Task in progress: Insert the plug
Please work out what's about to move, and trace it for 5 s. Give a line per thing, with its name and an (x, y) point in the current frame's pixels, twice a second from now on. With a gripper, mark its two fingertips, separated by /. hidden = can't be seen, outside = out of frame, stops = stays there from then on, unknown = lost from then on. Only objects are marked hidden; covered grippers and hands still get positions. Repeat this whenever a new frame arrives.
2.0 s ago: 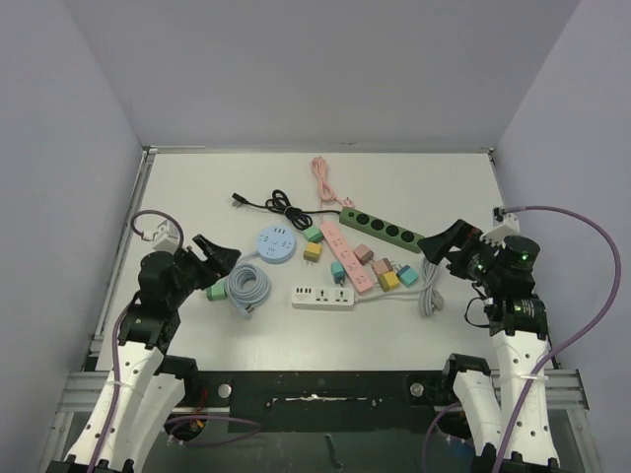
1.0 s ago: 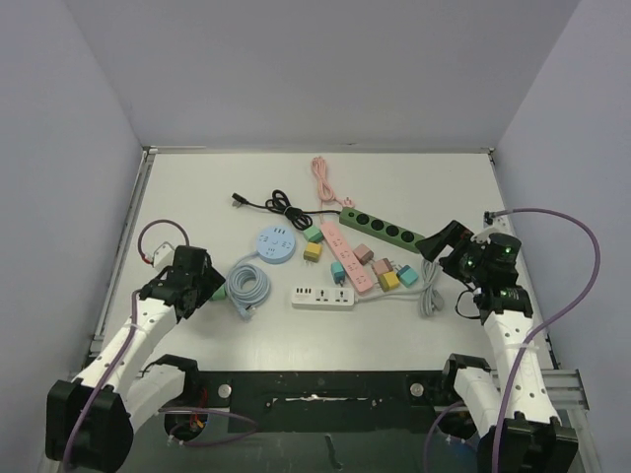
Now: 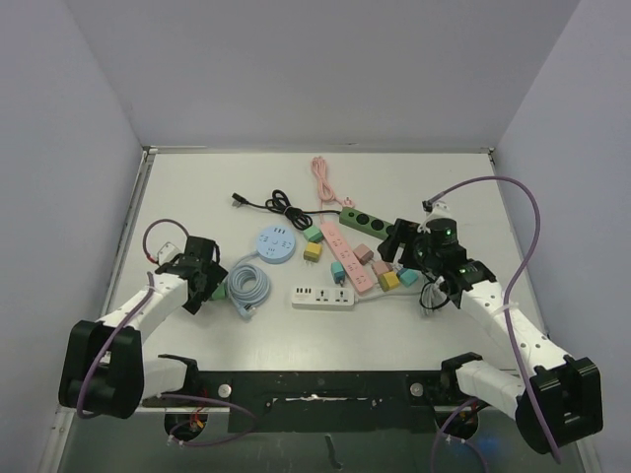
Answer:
green plug adapter: (216, 292) (216, 292) (226, 267) (294, 279) (312, 275) hidden hidden hidden hidden (298, 256) (300, 245)
robot's left gripper: (202, 302)/(219, 281) (206, 292)/(214, 282) (216, 266)/(221, 256) (242, 262)/(244, 252) (232, 270)/(238, 257) (234, 266)/(244, 253) (249, 265)/(260, 253) (279, 262)/(286, 251) (295, 263)/(297, 261) (294, 258)/(296, 257) (299, 236)/(300, 240)
robot's right gripper: (379, 247)/(402, 253) (373, 248)/(396, 254) (308, 253)/(327, 255) (263, 255)/(280, 253) (287, 257)/(309, 257) (301, 277)/(316, 274) (299, 266)/(310, 260) (292, 262)/(299, 251) (290, 267)/(296, 255) (287, 266)/(301, 248) (315, 240)/(332, 227)

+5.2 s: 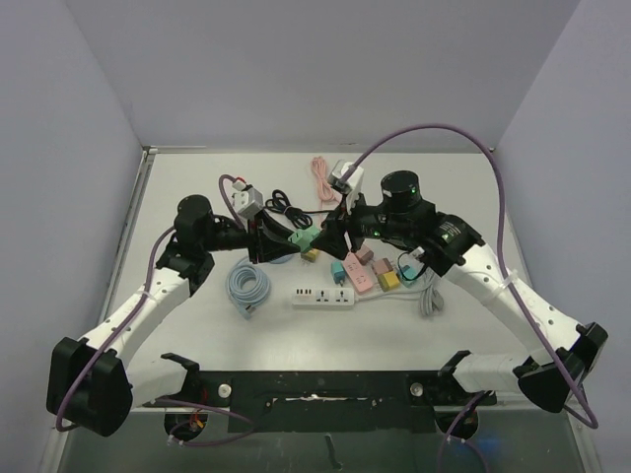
green plug adapter: (302, 239) (300, 242) (299, 244) (297, 238) (294, 224) (296, 228) (299, 232) (302, 242) (303, 247) hidden hidden
robot's left gripper: (300, 241)/(300, 246) (300, 244)/(300, 250) (299, 246)/(300, 251) (298, 241)/(299, 252) (295, 229)/(297, 241) (301, 229)/(300, 236) (301, 241)/(301, 246) (302, 254)/(303, 259) (304, 262)/(305, 267) (297, 249)/(304, 266) (241, 247)/(265, 249)
robot's right gripper: (311, 242)/(320, 227) (302, 258)/(306, 238) (301, 249)/(302, 239) (298, 248)/(298, 241) (298, 229)/(301, 222) (298, 225)/(300, 219) (298, 235)/(304, 219) (298, 252)/(303, 234) (301, 259)/(303, 246) (299, 253)/(301, 247) (351, 244)/(357, 242)

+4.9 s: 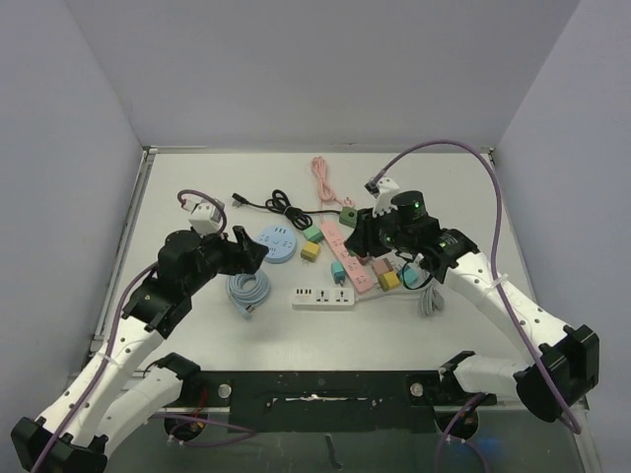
robot's left gripper: (243, 245)/(267, 247) (240, 257)/(265, 257) (241, 258)/(265, 257) (243, 256)/(266, 256) (243, 257)/(266, 257) stops
robot's right gripper: (346, 243)/(352, 241) (347, 240)/(353, 239) (333, 233)/(339, 231) (331, 237)/(337, 235) (331, 236)/(337, 234) (330, 239)/(336, 236) (328, 243)/(344, 238) (328, 236)/(341, 232) (331, 244)/(338, 242) (333, 248)/(339, 246) (332, 250)/(339, 247)

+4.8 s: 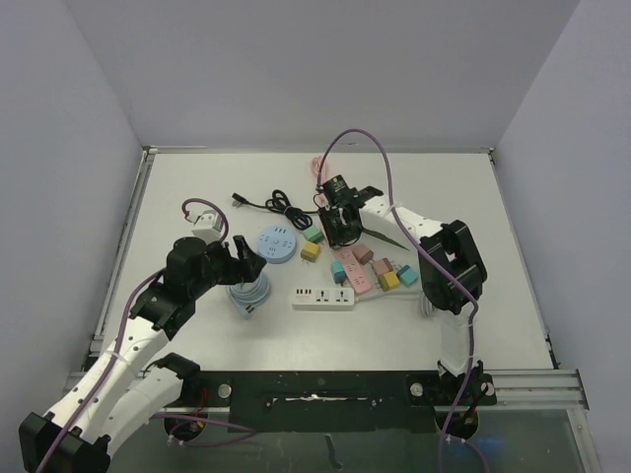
teal plug adapter: (338, 272) (338, 272) (338, 272) (338, 272) (336, 270) (318, 254) (284, 215) (276, 220) (278, 227) (284, 238) (293, 254)
robot's left gripper: (241, 260)/(265, 260) (241, 262)/(265, 261) (240, 262)/(264, 261) (240, 262)/(264, 261) (241, 262)/(265, 261) (248, 255)/(270, 254) (253, 231)/(264, 232) (267, 227)/(270, 228) (275, 233)/(275, 234) (277, 240)/(278, 242) (288, 256)/(289, 258)
robot's right gripper: (333, 249)/(339, 247) (331, 246)/(338, 244) (335, 242)/(354, 238) (324, 270)/(338, 265) (327, 266)/(334, 263) (312, 246)/(319, 244) (286, 206)/(290, 204) (281, 211)/(283, 209) (281, 218)/(283, 215) (287, 235)/(294, 219) (291, 254)/(293, 238)

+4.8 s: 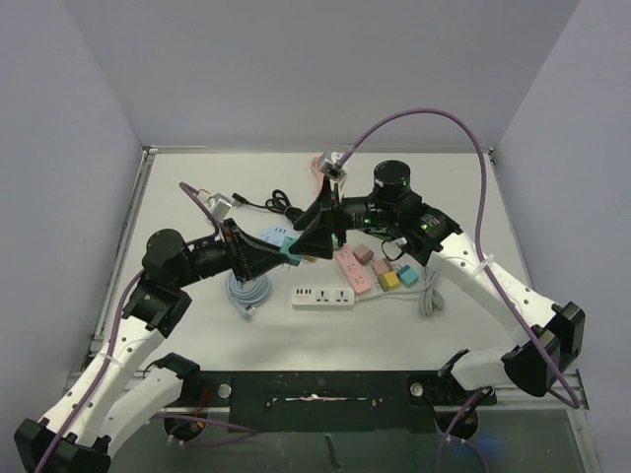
teal plug adapter: (291, 250) (296, 260) hidden hidden hidden hidden hidden hidden hidden hidden (342, 251)
robot's left gripper: (285, 253)/(286, 255) (290, 262)/(291, 264) (288, 256)/(292, 256) (270, 251)/(273, 243) (260, 264)/(268, 255) (245, 271)/(256, 266) stops
robot's right gripper: (290, 248)/(293, 229) (294, 261)/(294, 255) (297, 253)/(298, 249) (324, 229)/(328, 227) (337, 243)/(345, 241) (342, 252)/(350, 249) (337, 249)/(344, 246) (339, 248)/(345, 245) (336, 248)/(343, 246) stops

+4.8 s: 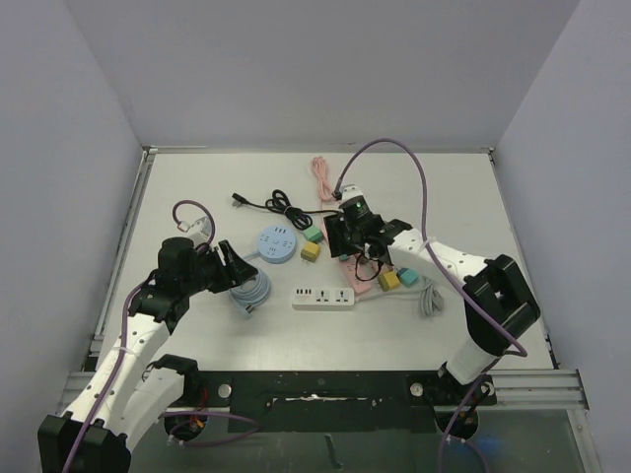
robot's left gripper: (244, 274)/(256, 270) (244, 274)/(257, 270) (244, 273)/(256, 269) (243, 273)/(256, 269) (246, 274)/(260, 270) (256, 273)/(270, 271) (258, 272)/(272, 270) (261, 274)/(275, 272) (280, 270)/(292, 268) (301, 270)/(310, 269) (301, 265)/(306, 265)
robot's right gripper: (331, 246)/(348, 242) (338, 254)/(345, 252) (337, 259)/(344, 256) (336, 258)/(344, 256) (344, 247)/(366, 246) (376, 263)/(396, 265) (377, 283)/(396, 284) (377, 282)/(392, 283) (354, 255)/(367, 257) (305, 253)/(314, 257) (294, 255)/(302, 260)

